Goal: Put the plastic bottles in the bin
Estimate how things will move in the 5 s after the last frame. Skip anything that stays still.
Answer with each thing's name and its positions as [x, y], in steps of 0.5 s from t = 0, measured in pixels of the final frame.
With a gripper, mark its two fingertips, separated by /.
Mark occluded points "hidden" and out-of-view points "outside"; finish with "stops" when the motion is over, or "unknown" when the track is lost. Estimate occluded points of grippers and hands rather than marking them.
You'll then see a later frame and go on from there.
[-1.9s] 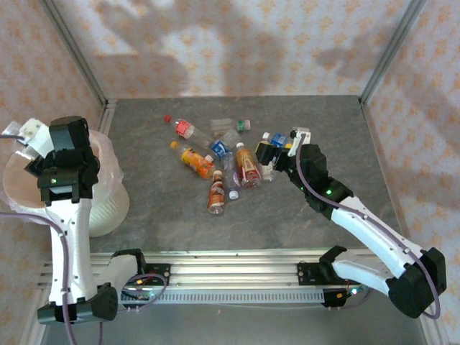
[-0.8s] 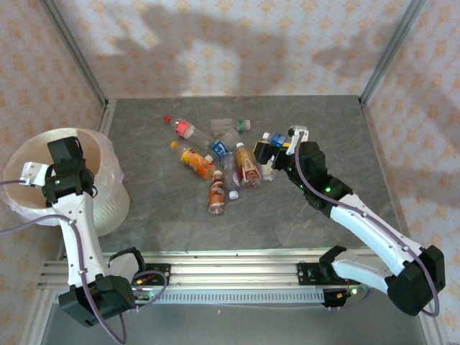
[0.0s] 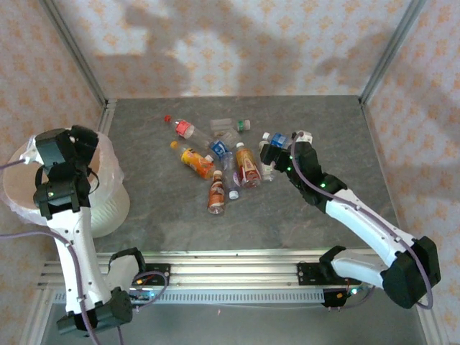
clear bottle with white label and green neck: [266, 161] [266, 161] [266, 161] [266, 161] [269, 162] [265, 159] [246, 146] [233, 142] [230, 141] [210, 135] [164, 124]
left gripper: [95, 135]/[70, 131] [164, 108]/[138, 116] [190, 116]/[166, 122] [191, 121]/[167, 125] [192, 122]/[168, 126] [207, 126]/[184, 127] [235, 132]/[214, 127] [244, 136]/[225, 128] [241, 137]/[226, 129] [223, 132]/[207, 125] [181, 121]/[162, 115]
right gripper: [262, 149]/[285, 152] [261, 163]/[280, 154] [257, 168]/[276, 160] [257, 167]/[274, 161] [261, 168]/[276, 163] [261, 168]/[276, 161] [248, 162]/[261, 152] [235, 159]/[249, 148] [232, 160]/[248, 147] [235, 158]/[257, 146] [249, 149]/[277, 142]

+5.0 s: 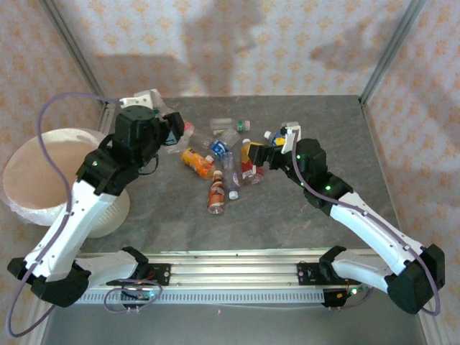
clear bottle with white label and green neck: [164, 124] [86, 115] [32, 131] [30, 158] [37, 175] [48, 191] [50, 197] [52, 203] stops
bottle with red and gold label: [251, 162] [250, 162] [249, 162] [250, 162] [250, 162] [251, 162] [251, 162] [251, 162] [248, 163] [248, 163] [257, 154]
left gripper: [181, 121]/[162, 115] [114, 108]/[85, 111] [10, 148]/[42, 124] [14, 177]/[39, 149] [42, 173]/[45, 153] [89, 147]/[55, 147] [109, 133]/[78, 136] [130, 119]/[101, 125] [140, 116]/[112, 123] [144, 117]/[115, 124] [168, 121]/[140, 127]
right gripper: [249, 149]/[277, 142] [249, 147]/[277, 142] [245, 147]/[272, 141] [243, 145]/[271, 138] [243, 145]/[271, 139] [245, 147]/[271, 141] [248, 152]/[271, 146] [252, 157]/[272, 152] [242, 163]/[265, 173] [239, 166]/[258, 173] [251, 162]/[266, 160]

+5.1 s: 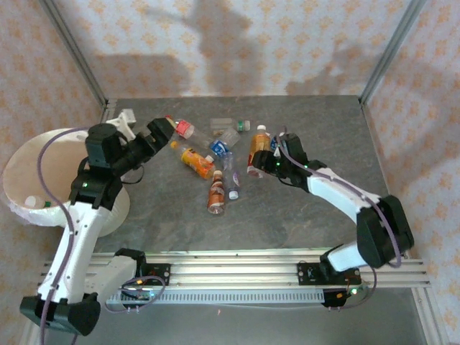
bottle with red and gold label: [259, 152] [256, 146] [253, 140] [250, 139] [249, 142] [243, 143] [191, 137] [86, 127] [72, 150] [74, 162] [77, 166]
left gripper: [172, 121]/[145, 127] [205, 121]/[180, 123] [237, 120]/[215, 119] [257, 124]/[237, 121] [263, 129]/[245, 124] [255, 130]/[237, 125] [201, 121]/[182, 121] [90, 103]/[70, 117] [79, 135]/[57, 143] [77, 141]/[58, 158] [84, 134]/[60, 149]
right gripper: [253, 161]/[268, 157] [251, 158]/[267, 153] [249, 154]/[265, 149] [247, 155]/[263, 149] [246, 159]/[262, 150] [247, 160]/[266, 149] [250, 159]/[271, 148] [253, 155]/[276, 145] [253, 152]/[277, 143] stops

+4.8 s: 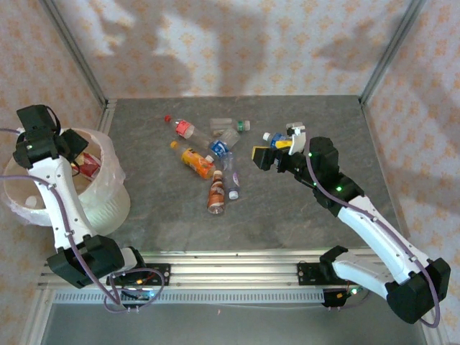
bottle with red and gold label: [78, 160] [75, 174] hidden [72, 177] [72, 177] [72, 177] [72, 177] hidden hidden hidden hidden
bottle with brown label: [216, 193] [216, 193] [216, 193] [216, 193] [216, 193] [216, 192] [211, 170] [158, 152] [75, 155] [25, 157] hidden
left gripper: [82, 139]/[62, 157] [87, 125]/[58, 137] [131, 119]/[103, 127] [210, 157]/[188, 151] [229, 185]/[206, 179] [227, 193]/[206, 189] [222, 177]/[203, 171] [166, 166]/[158, 154] [76, 171]/[87, 153] [30, 171]/[45, 153] [52, 163]/[47, 154]
right gripper: [253, 152]/[277, 143] [253, 149]/[277, 143] [257, 144]/[281, 141] [268, 146]/[293, 149] [272, 150]/[297, 154] [272, 152]/[297, 156] [267, 155]/[291, 158] [257, 159]/[279, 159] [249, 162]/[269, 159] [243, 164]/[262, 158] [243, 164]/[261, 158]

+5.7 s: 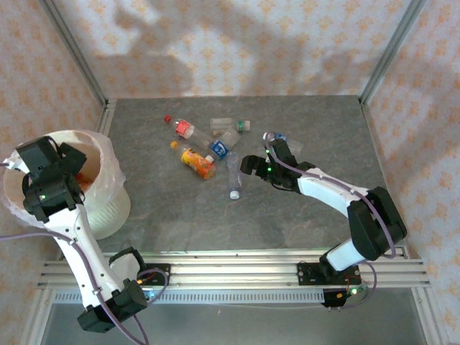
clear bottle with purple logo: [234, 175] [234, 174] [237, 168] [238, 149] [225, 146] [207, 140] [75, 140] hidden hidden hidden hidden
left gripper: [82, 152]/[50, 155] [114, 121]/[86, 131] [174, 114]/[148, 121] [225, 122]/[202, 121] [238, 131]/[219, 125] [214, 120]/[195, 117] [66, 109]/[45, 128] [14, 153]/[47, 133] [86, 140]/[57, 150] [104, 130]/[75, 135] [147, 120]/[121, 125]
right gripper: [241, 165]/[260, 158] [229, 179]/[246, 171] [229, 182]/[244, 175] [233, 172]/[247, 165] [224, 172]/[240, 161] [222, 171]/[244, 156] [231, 167]/[257, 152] [226, 170]/[253, 155] [228, 170]/[254, 155] [233, 165]/[260, 154] [256, 154]/[278, 147]

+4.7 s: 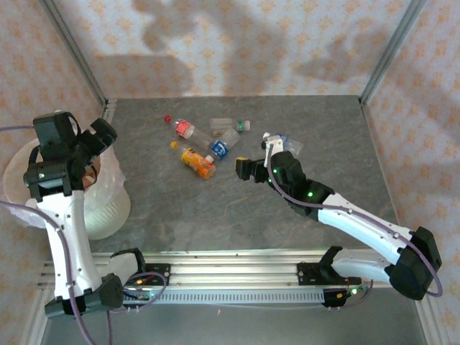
water bottle with blue label: [284, 144] [284, 144] [283, 144] [283, 145] [282, 145] [284, 144] [287, 132] [287, 134] [273, 136] [259, 138] [250, 139]
left gripper: [111, 125]/[83, 130] [171, 116]/[146, 121] [197, 117]/[172, 121] [194, 122]/[170, 126] [192, 123]/[168, 127] [194, 124]/[170, 128] [201, 127]/[177, 127] [215, 124]/[193, 124] [234, 129]/[213, 127] [253, 134]/[233, 130] [264, 137]/[245, 132]
right gripper: [237, 162]/[263, 152] [268, 148]/[288, 143] [281, 142]/[297, 134] [284, 150]/[295, 138] [286, 155]/[295, 143] [286, 155]/[295, 143] [284, 149]/[300, 141] [277, 152]/[297, 147] [265, 155]/[284, 149] [253, 157]/[271, 150] [245, 159]/[264, 151]

